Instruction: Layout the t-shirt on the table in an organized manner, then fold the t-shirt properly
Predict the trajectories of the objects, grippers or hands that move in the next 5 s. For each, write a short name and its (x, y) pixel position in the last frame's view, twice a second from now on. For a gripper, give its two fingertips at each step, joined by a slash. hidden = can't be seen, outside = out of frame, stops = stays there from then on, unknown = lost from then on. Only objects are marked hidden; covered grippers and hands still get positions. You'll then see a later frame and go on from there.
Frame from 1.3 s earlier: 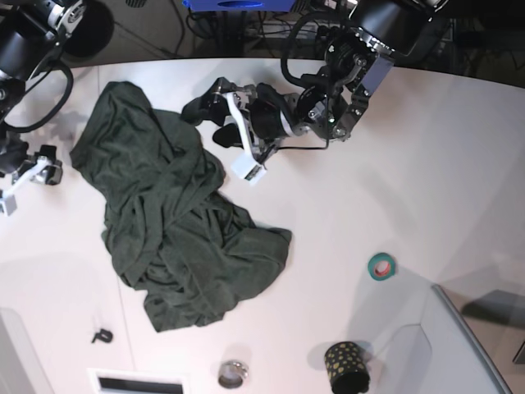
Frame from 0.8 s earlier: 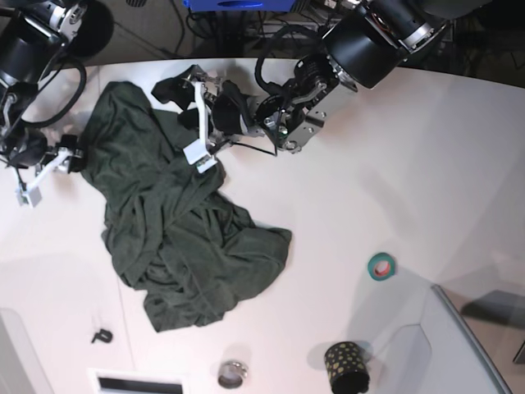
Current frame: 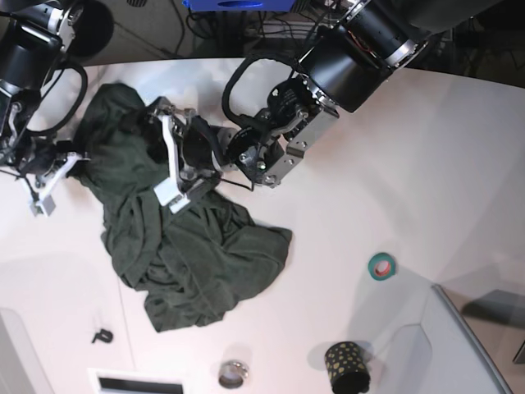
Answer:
dark green long-sleeved t-shirt: (176, 214) (176, 214) (176, 215) (176, 215) (174, 240) (172, 266) (171, 291) (164, 322) (153, 318) (136, 266) (139, 251)
robot's left gripper: (152, 148)/(127, 125) (212, 134)/(186, 117) (176, 128)/(151, 109) (177, 128)/(177, 127) (176, 204)/(176, 204) (201, 258)/(201, 258) (255, 372)/(255, 372) outside outside (300, 390)/(300, 390) (252, 300)/(252, 300)
robot's right gripper: (84, 175)/(83, 175) (83, 174)/(81, 174) (83, 174)/(82, 174) (83, 174)/(81, 174) (57, 218)/(55, 218) (56, 250)/(55, 251) (40, 350)/(38, 351) outside outside (16, 375)/(14, 376) (57, 324)/(55, 324)

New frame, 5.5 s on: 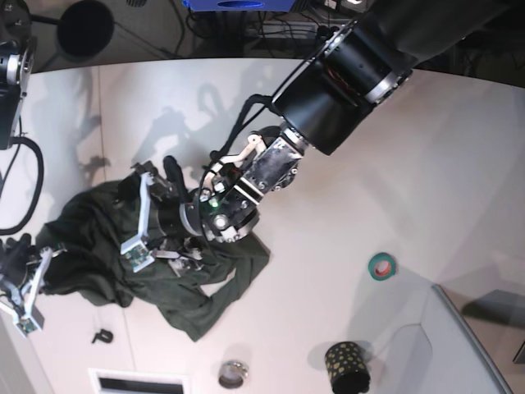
dark green long-sleeved t-shirt: (147, 250) (147, 250) (147, 250) (144, 255) (141, 260) (148, 253) (167, 216) (171, 213) stops
robot's left gripper: (155, 248)/(126, 206) (187, 268)/(168, 225) (215, 245)/(196, 205) (200, 226)/(197, 220) (193, 268)/(193, 267) (264, 244)/(264, 243) (309, 164)/(309, 163) (317, 174)/(313, 167) (311, 158)/(301, 128) (221, 153)/(224, 114) (201, 181)/(203, 143)
robot's right gripper: (57, 291)/(55, 292) (57, 290)/(55, 291) (57, 287)/(56, 288) (58, 287)/(56, 288) (57, 292)/(55, 293) (55, 279)/(53, 280) (63, 207)/(62, 208) (76, 207)/(74, 207) (79, 199)/(77, 200) (83, 192)/(82, 192) (83, 193)/(81, 193)

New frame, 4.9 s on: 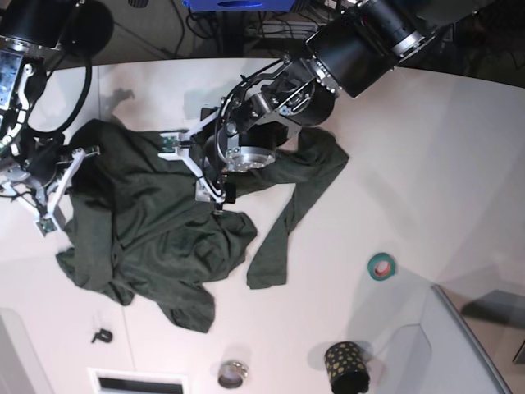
dark green long-sleeved t-shirt: (174, 213) (173, 215) (173, 225) (177, 256) (193, 313) (182, 324) (153, 310) (125, 247) (129, 248) (129, 248) (138, 239)
robot's left gripper: (208, 176)/(212, 138) (187, 169)/(187, 156) (212, 163)/(212, 161) (267, 309)/(266, 306) outside outside (309, 344)/(309, 342) (324, 285)/(324, 284) (195, 234)/(195, 234) (190, 254)/(170, 228) (217, 223)/(200, 200)
robot's right gripper: (83, 192)/(81, 193) (65, 193)/(63, 194) (66, 195)/(64, 195) (25, 321)/(23, 321) outside outside outside (0, 268)/outside (12, 249)/(11, 250) (18, 242)/(16, 243) (24, 241)/(23, 241)

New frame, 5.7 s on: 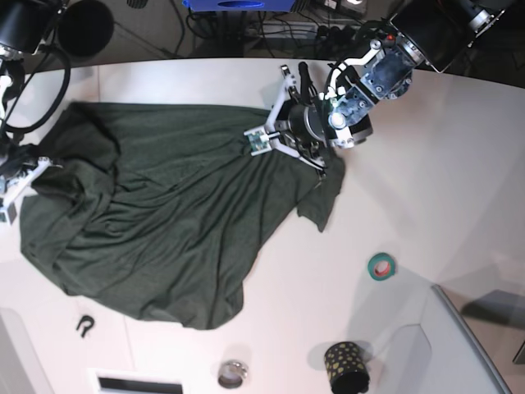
dark green long-sleeved t-shirt: (168, 204) (150, 210) (166, 194) (168, 189) (168, 189) (167, 189) (162, 191) (157, 192) stops
robot's left gripper: (281, 130)/(279, 127) (265, 195)/(263, 192) (296, 108)/(295, 105) (303, 119)/(299, 111) (275, 167)/(259, 129) (209, 199)/(209, 199) (241, 210)/(241, 210) (241, 247)/(241, 247) (300, 226)/(300, 226) (314, 175)/(276, 162) (251, 165)/(241, 161)
robot's right gripper: (39, 187)/(38, 187) (16, 206)/(15, 206) (1, 211)/outside (14, 212)/outside (74, 192)/(36, 193) (103, 161)/(103, 161) (66, 148)/(65, 148) (5, 172)/(5, 172) (92, 172)/(92, 172) (87, 170)/(86, 171) (87, 169)/(86, 169)

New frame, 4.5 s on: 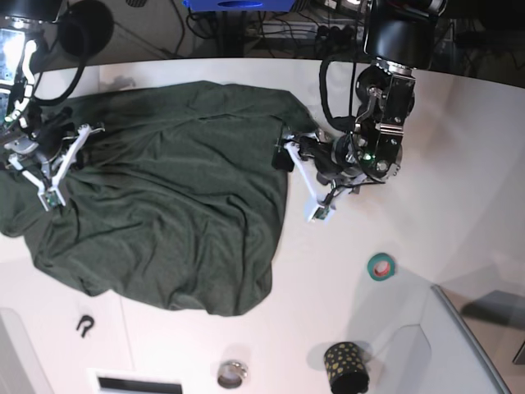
dark green long-sleeved t-shirt: (156, 193) (155, 193) (148, 197) (146, 195) (145, 195) (145, 195) (145, 195) (145, 195) (144, 196) (146, 197) (148, 198)
robot's left gripper: (314, 175)/(276, 162) (251, 165)/(241, 161) (277, 244)/(275, 243) (231, 203)/(230, 202) (173, 182)/(158, 152) (248, 189)/(230, 174) (236, 182)/(216, 169) (240, 179)/(221, 167) (228, 186)/(226, 185) (262, 228)/(260, 227) (281, 226)/(279, 225)
robot's right gripper: (87, 170)/(86, 171) (87, 169)/(86, 169) (88, 164)/(88, 164) (90, 156)/(90, 156) (87, 164)/(87, 164) (87, 164)/(87, 164) (88, 162)/(88, 162) (88, 162)/(88, 162) (87, 164)/(87, 164) (87, 166)/(87, 166) (92, 167)/(92, 167)

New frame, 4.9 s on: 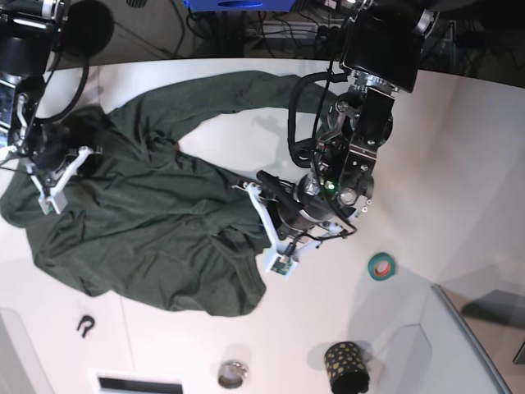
dark green long-sleeved t-shirt: (148, 198) (151, 199) (164, 197) (171, 196) (176, 192) stops
robot's left gripper: (267, 223)/(266, 223) (318, 240)/(316, 240) (355, 208)/(353, 208) (368, 183)/(366, 183) (370, 141)/(368, 141) (371, 137)/(363, 138) (373, 145)/(351, 150) (390, 99)/(369, 108) (380, 117)/(361, 130) (364, 135)/(349, 150) (337, 153)/(323, 165)
robot's right gripper: (94, 168)/(94, 168) (71, 167)/(71, 167) (54, 164)/(54, 164) (53, 164)/(53, 164) (54, 164)/(54, 164) (58, 164)/(58, 164) (71, 161)/(71, 161) (72, 158)/(72, 158) (73, 158)/(72, 158) (73, 158)/(72, 158) (63, 163)/(62, 163)

